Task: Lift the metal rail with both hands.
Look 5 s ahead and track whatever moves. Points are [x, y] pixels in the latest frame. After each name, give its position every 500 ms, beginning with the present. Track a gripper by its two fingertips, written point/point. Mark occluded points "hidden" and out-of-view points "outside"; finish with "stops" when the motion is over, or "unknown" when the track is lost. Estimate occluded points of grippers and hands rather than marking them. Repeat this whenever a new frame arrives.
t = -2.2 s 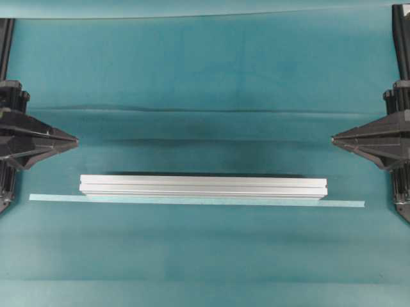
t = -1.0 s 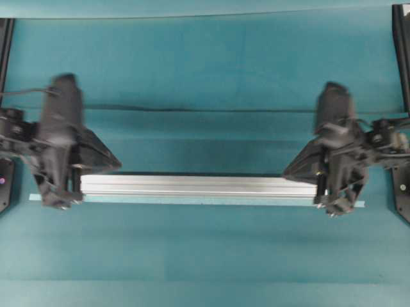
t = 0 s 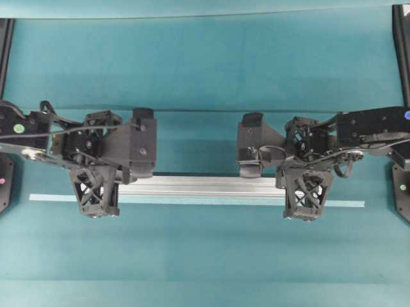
silver metal rail: [203, 187] [203, 187] [203, 187] [203, 187] [203, 187] [203, 187] [203, 187] [203, 187] [204, 186] [205, 179] [204, 170]
robot's left gripper: [145, 180]/[145, 180] [150, 177]/[149, 185] [150, 164]/[147, 206] [149, 170]/[147, 211] [155, 176]/[153, 215] [158, 176]/[156, 215] [153, 184]/[151, 204] [152, 186]/[151, 200] [153, 185]/[152, 200] [154, 178]/[154, 193] [150, 165]/[149, 182]
robot's right gripper: [275, 188]/[275, 186] [273, 192]/[273, 179] [274, 207]/[274, 166] [264, 208]/[265, 169] [262, 210]/[263, 172] [264, 210]/[266, 173] [266, 202]/[267, 182] [266, 200]/[267, 184] [267, 201]/[268, 184] [274, 193]/[275, 175] [276, 185]/[277, 167]

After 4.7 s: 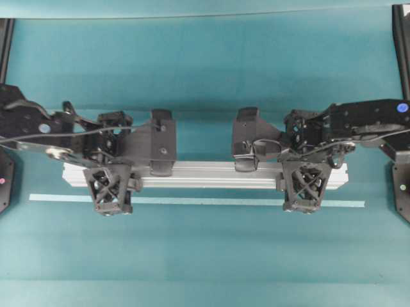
silver metal rail: [205, 175] [204, 166] [205, 152] [206, 137] [207, 125] [207, 120] [208, 125] [208, 146] [208, 163] [205, 173] [203, 182]
robot's left gripper: [154, 171]/[153, 187] [150, 161]/[149, 178] [148, 146]/[148, 164] [145, 131]/[145, 151] [145, 118]/[146, 139] [148, 116]/[148, 137] [148, 119]/[148, 140] [151, 143]/[151, 162] [151, 157]/[151, 174] [150, 167]/[150, 182] [151, 177]/[150, 192]
robot's right gripper: [276, 189]/[277, 172] [277, 181]/[278, 162] [284, 172]/[285, 152] [293, 160]/[295, 138] [302, 147]/[304, 123] [303, 145]/[305, 121] [304, 151]/[306, 127] [290, 170]/[292, 149] [280, 181]/[282, 162] [270, 187]/[273, 170] [263, 195]/[266, 179]

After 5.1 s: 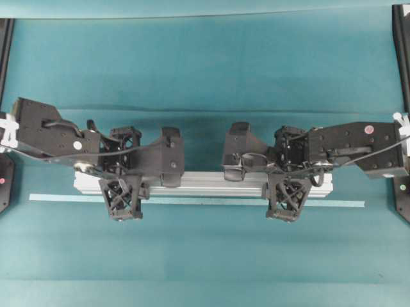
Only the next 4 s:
robot's left gripper: [151, 180]/[150, 194] [153, 181]/[152, 195] [151, 182]/[151, 196] [154, 183]/[153, 197] [155, 183]/[155, 197] [158, 183]/[157, 197] [162, 174]/[159, 210] [161, 170]/[158, 208] [152, 152]/[149, 195]
robot's right gripper: [264, 197]/[266, 180] [264, 198]/[266, 182] [261, 199]/[264, 183] [266, 199]/[268, 183] [264, 199]/[267, 183] [264, 200]/[266, 183] [260, 209]/[267, 173] [255, 198]/[264, 161] [267, 177]/[276, 137]

